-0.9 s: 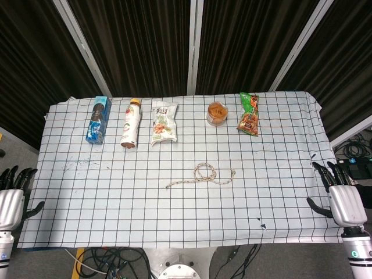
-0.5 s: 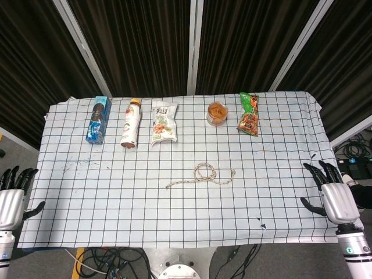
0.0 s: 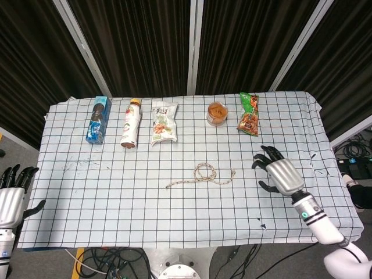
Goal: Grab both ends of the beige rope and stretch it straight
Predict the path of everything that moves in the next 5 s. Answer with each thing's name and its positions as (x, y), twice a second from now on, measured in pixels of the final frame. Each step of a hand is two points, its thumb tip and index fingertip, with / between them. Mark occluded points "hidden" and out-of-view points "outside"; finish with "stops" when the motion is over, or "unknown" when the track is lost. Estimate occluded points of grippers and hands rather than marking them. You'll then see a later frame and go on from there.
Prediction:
left robot hand: (45, 201)/(38, 169) (45, 201)/(38, 169) (44, 201)/(38, 169) (45, 202)/(38, 170) (45, 202)/(39, 170) (58, 196)/(55, 167) (101, 183)/(105, 163) (143, 186)/(150, 172) (163, 188)/(168, 176) (168, 186)/(171, 176) (169, 185)/(171, 177)
right robot hand: (259, 182)/(253, 167) (238, 185)/(232, 176) (229, 183)/(224, 177) (227, 184)/(224, 180) (227, 184)/(224, 181) (225, 182)/(223, 180) (221, 180)/(219, 177) stops

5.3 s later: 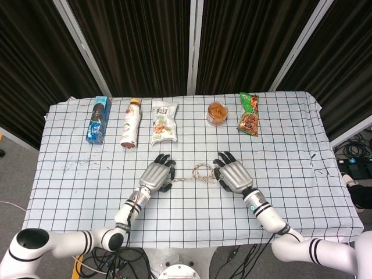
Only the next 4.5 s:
beige rope: (201, 175) (201, 175) (202, 174) (201, 173) (199, 171) (196, 174) (197, 176) (196, 177) stops
left robot hand: (171, 184)/(172, 179) (171, 183)/(171, 180) (171, 183)/(171, 180) (164, 179)/(164, 177) (144, 173)/(144, 170) (119, 173)/(119, 169) (112, 176)/(112, 173) (109, 176)/(109, 173) (109, 177)/(109, 174) (107, 176)/(111, 164)
right robot hand: (220, 181)/(218, 179) (220, 180)/(218, 178) (221, 178)/(219, 177) (227, 176)/(225, 174) (249, 172)/(248, 169) (275, 170)/(273, 168) (282, 175)/(281, 172) (279, 178)/(277, 175) (276, 180)/(274, 177) (278, 181)/(275, 165)

